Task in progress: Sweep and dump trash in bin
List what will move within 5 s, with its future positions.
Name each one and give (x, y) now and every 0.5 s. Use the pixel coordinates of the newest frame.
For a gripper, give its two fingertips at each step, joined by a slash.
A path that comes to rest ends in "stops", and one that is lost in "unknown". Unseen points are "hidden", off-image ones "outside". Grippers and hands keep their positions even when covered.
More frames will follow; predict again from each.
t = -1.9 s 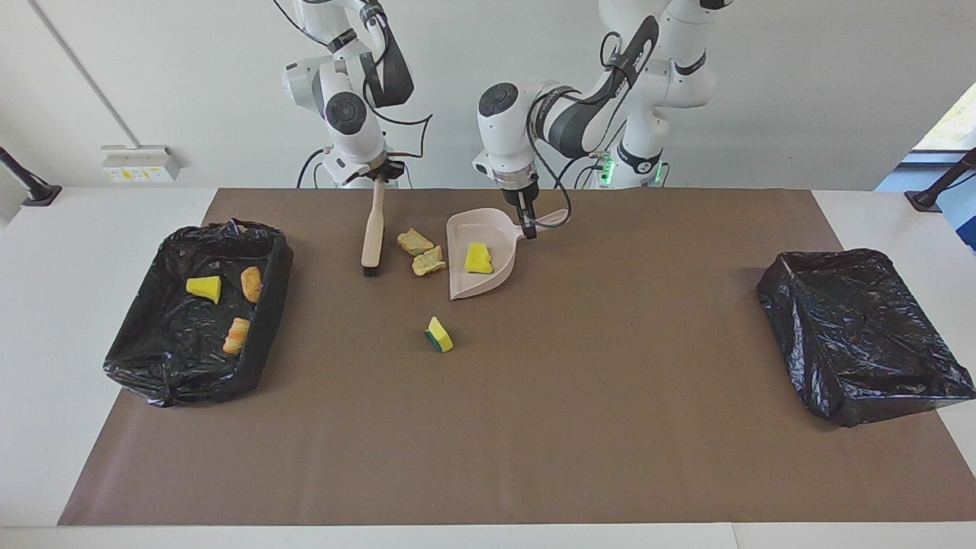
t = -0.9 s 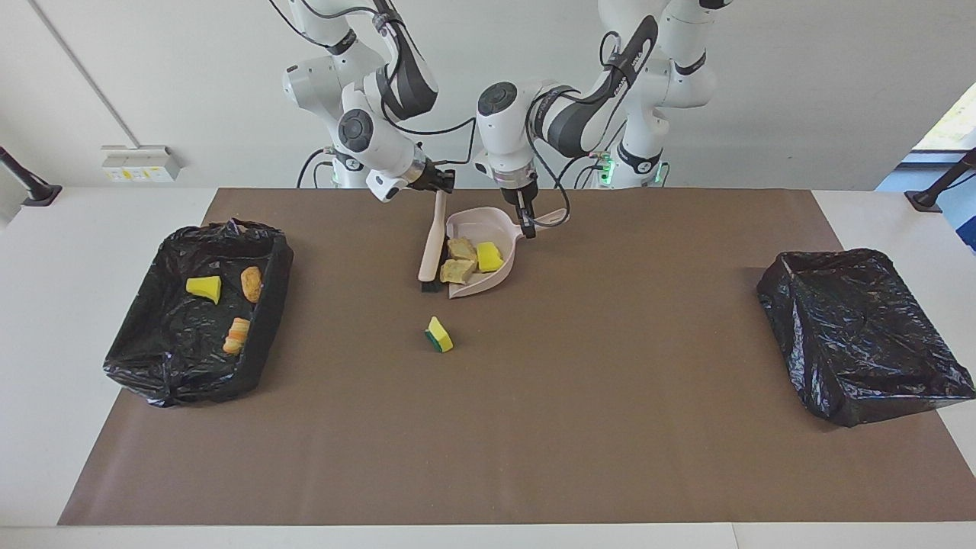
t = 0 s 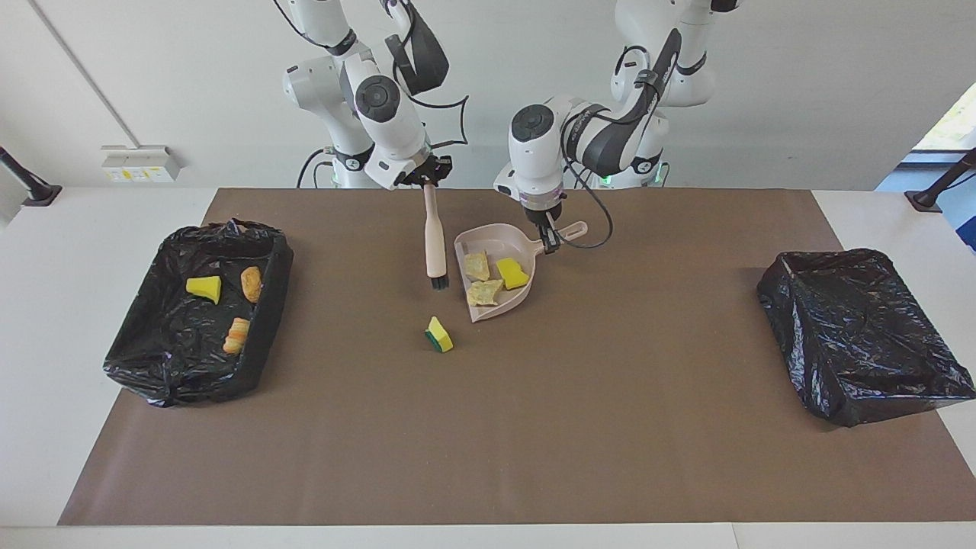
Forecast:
beige hand brush: (435, 238) (392, 296) (402, 352) (448, 325) (484, 294) (469, 298) (455, 298) (430, 294) (429, 281) (473, 257) (501, 246)
pale pink dustpan: (503, 268) (514, 304) (511, 306) (512, 303) (514, 302) (517, 302) (523, 300) (550, 294) (619, 288) (728, 288) (837, 296)
yellow sponge piece: (512, 273) (526, 305) (525, 308) (525, 305) (534, 291) (533, 292) (537, 293) (562, 290) (632, 285) (741, 281) (852, 285)
yellow and green sponge piece: (438, 335) (438, 335) (438, 335) (469, 318) (500, 284) (490, 289) (489, 291) (515, 284) (586, 281) (705, 283) (817, 292)
ridged bread piece: (477, 265) (488, 300) (486, 303) (489, 300) (511, 282) (509, 281) (513, 281) (540, 275) (606, 268) (708, 264) (812, 271)
pale bread piece: (485, 291) (500, 328) (499, 332) (501, 329) (515, 308) (510, 310) (512, 312) (536, 308) (607, 303) (728, 303) (844, 313)
robot's left gripper: (545, 242)/(550, 253) (558, 269)/(564, 280) (556, 272)/(562, 283) (556, 270)/(562, 280) (557, 269)/(563, 280) (561, 275)/(566, 286) (564, 277)/(568, 289) (594, 281)/(596, 293) (667, 270)/(671, 283) (781, 263)/(791, 274) (892, 263)/(906, 274)
robot's right gripper: (425, 186)/(435, 184) (360, 245)/(372, 241) (364, 303)/(375, 298) (411, 280)/(422, 275) (454, 246)/(464, 241) (435, 250)/(445, 246) (423, 250)/(434, 247) (397, 242)/(408, 239) (409, 223)/(421, 222) (471, 196)/(482, 197) (499, 194)/(509, 194)

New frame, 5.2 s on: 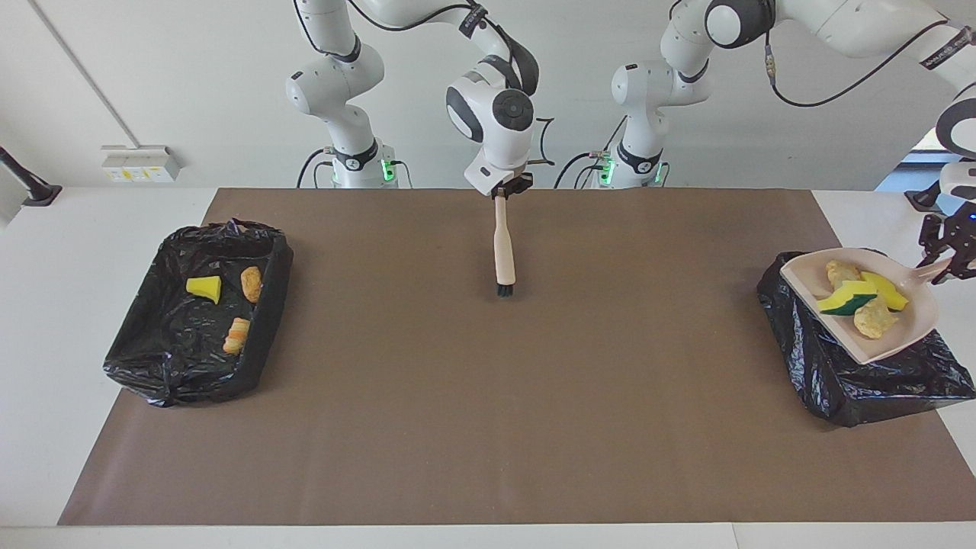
pale pink dustpan: (869, 300) (915, 296) (929, 283) (957, 263) (959, 255) (936, 256) (836, 291) (714, 330) (599, 354) (541, 352) (513, 358)
yellow sponge piece: (884, 290) (927, 284) (903, 277) (932, 264) (902, 276) (872, 276) stops
yellow and green sponge piece: (846, 297) (872, 291) (839, 299) stops
ridged bread piece: (843, 276) (883, 268) (841, 270) (822, 276) (817, 278) (817, 278) hidden (817, 278) stops
pale bread piece: (875, 319) (901, 310) (874, 311) stops
robot's left gripper: (927, 268)/(940, 280) outside outside outside outside outside (917, 255)/(926, 270) (767, 286)/(778, 299) (629, 297)/(643, 305) (543, 296)/(558, 298) (506, 310)/(520, 311)
robot's right gripper: (494, 197)/(505, 197) (495, 198)/(505, 198) (499, 195)/(509, 195) (500, 200)/(510, 199) (500, 200)/(510, 199) (501, 200)/(512, 199) (485, 208)/(521, 207) (419, 262)/(460, 260) (323, 289)/(372, 287) (240, 244)/(295, 247) (202, 199)/(257, 206)

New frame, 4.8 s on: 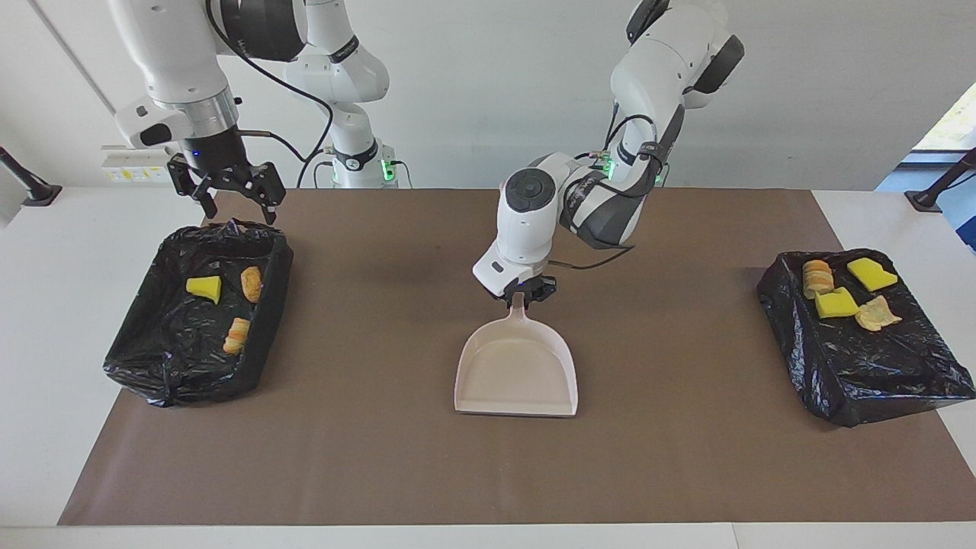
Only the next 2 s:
robot's left gripper: (511, 305)/(525, 306) (502, 311)/(522, 312) (533, 303)/(578, 300) (614, 264)/(661, 261) (689, 208)/(739, 210)
robot's right gripper: (216, 216)/(271, 222) (186, 172)/(241, 179) (167, 149)/(221, 156) (174, 162)/(228, 168) (178, 165)/(231, 171)

